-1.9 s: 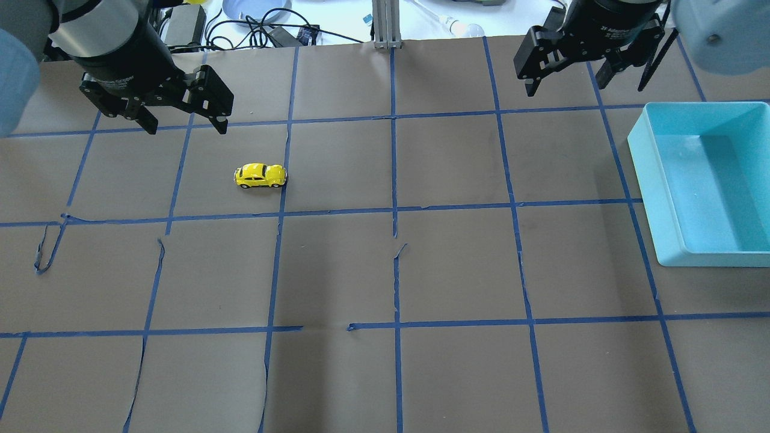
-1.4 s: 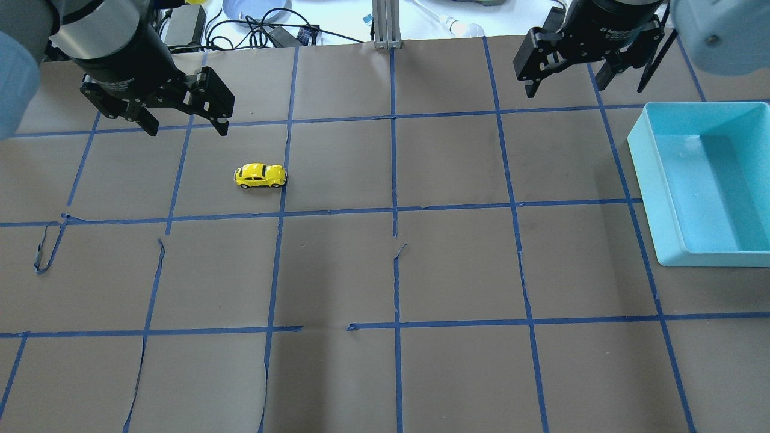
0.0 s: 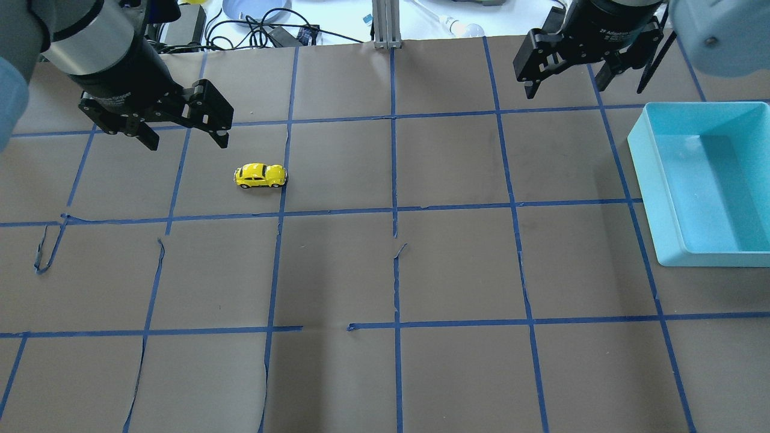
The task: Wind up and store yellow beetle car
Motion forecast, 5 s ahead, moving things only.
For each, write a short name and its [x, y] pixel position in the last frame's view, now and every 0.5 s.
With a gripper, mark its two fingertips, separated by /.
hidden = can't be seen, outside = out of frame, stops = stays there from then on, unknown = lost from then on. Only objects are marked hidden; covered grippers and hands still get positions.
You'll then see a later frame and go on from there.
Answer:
robot's left gripper: [162, 144]/[225, 141] [158, 139]/[222, 138] [158, 138]/[221, 138] [162, 135]/[223, 138] [172, 127]/[228, 138] [210, 120]/[241, 149] [241, 129]/[247, 165] [239, 137]/[240, 171] [249, 146]/[248, 179] [256, 153]/[252, 186] [259, 156]/[257, 188]

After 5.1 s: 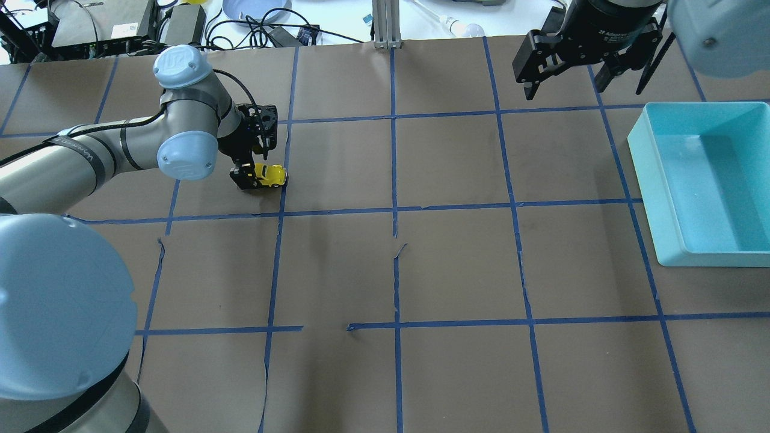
yellow beetle toy car: [261, 176] [261, 176] [261, 175] [260, 173] [260, 174] [250, 175] [239, 177] [225, 178] [211, 179] [207, 181] [202, 182]
robot's left gripper: [260, 156]/[258, 187] [262, 158]/[261, 187] [261, 161]/[260, 186] [261, 165]/[261, 181] [261, 167]/[259, 183] [254, 170]/[253, 186] [241, 170]/[239, 186] [224, 170]/[222, 186] [211, 172]/[209, 188] [208, 175]/[205, 191] [202, 175]/[199, 191]

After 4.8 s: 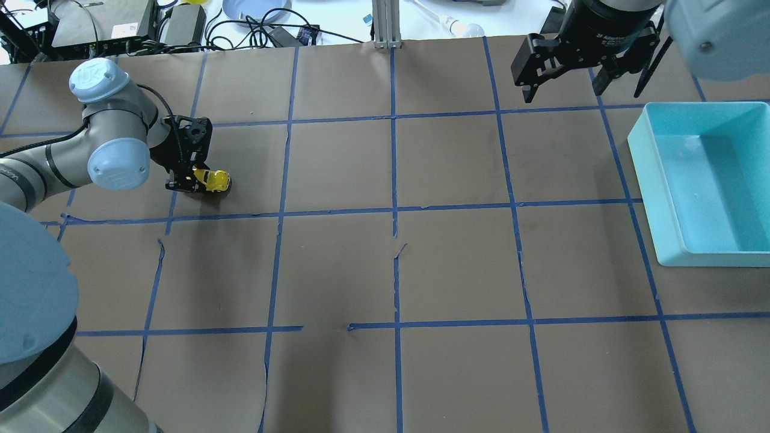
yellow beetle toy car: [206, 182] [194, 183] [257, 182] [354, 181] [514, 179] [565, 177] [605, 176] stops
robot's left gripper: [206, 175]/[203, 191] [194, 176]/[191, 192] [193, 170]/[188, 197] [194, 166]/[190, 194] [215, 143]/[220, 172] [203, 114]/[222, 140] [158, 105]/[199, 122] [181, 114]/[236, 123] [176, 120]/[237, 119] [156, 115]/[220, 113] [150, 111]/[215, 110]
robot's right gripper: [529, 97]/[593, 91] [529, 97]/[593, 91] [529, 97]/[593, 91] [529, 97]/[593, 91] [528, 97]/[592, 91] [528, 97]/[592, 91] [529, 99]/[592, 92] [533, 103]/[595, 97] [524, 128]/[579, 120] [518, 167]/[556, 142] [551, 186]/[561, 148]

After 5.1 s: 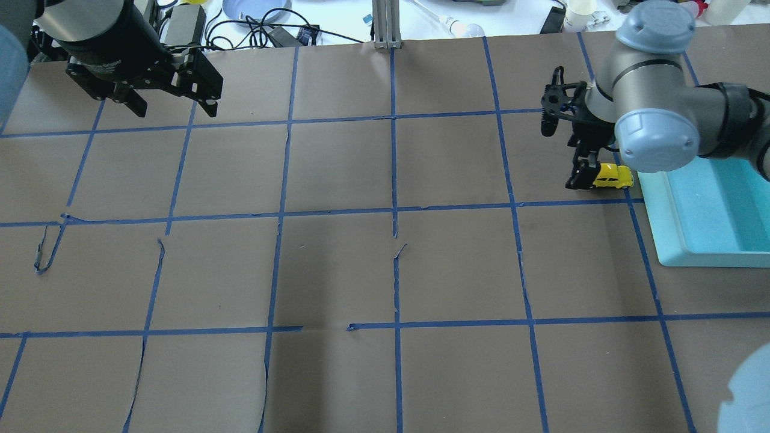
yellow beetle toy car: [605, 176] [605, 176] [605, 176] [605, 176] [606, 174] [611, 162] [610, 139] [631, 129] [662, 138] [692, 156] [720, 174]
robot's right gripper: [567, 186]/[571, 147] [611, 188]/[601, 151] [615, 190]/[603, 155] [614, 192]/[602, 159] [609, 190]/[601, 166] [610, 174]/[606, 156] [607, 148]/[604, 129] [623, 138]/[619, 118] [681, 145]/[677, 124] [735, 163]/[730, 143] [725, 183]/[718, 164]

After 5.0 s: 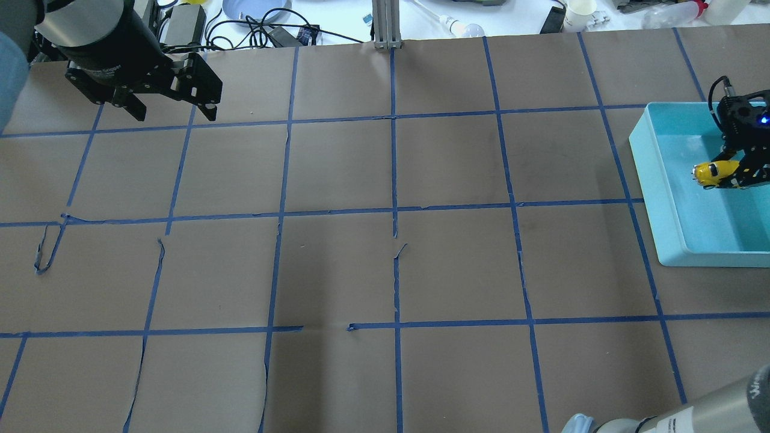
yellow beetle toy car: [721, 173] [712, 188] [709, 196] [706, 201] stops
robot's right gripper: [726, 182]/[720, 162] [712, 199]/[706, 180] [712, 206]/[705, 188] [714, 208]/[705, 187] [721, 213]/[706, 176] [737, 200]/[723, 161] outside outside outside [639, 106]/[672, 61] [545, 108]/[605, 81]

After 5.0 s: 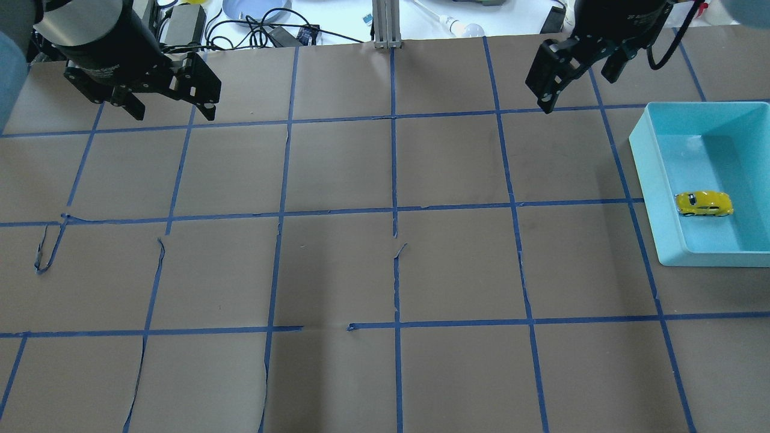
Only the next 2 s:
robot's right gripper: [548, 108]/[606, 80] [515, 100]/[584, 97] [509, 87]/[577, 88] stops

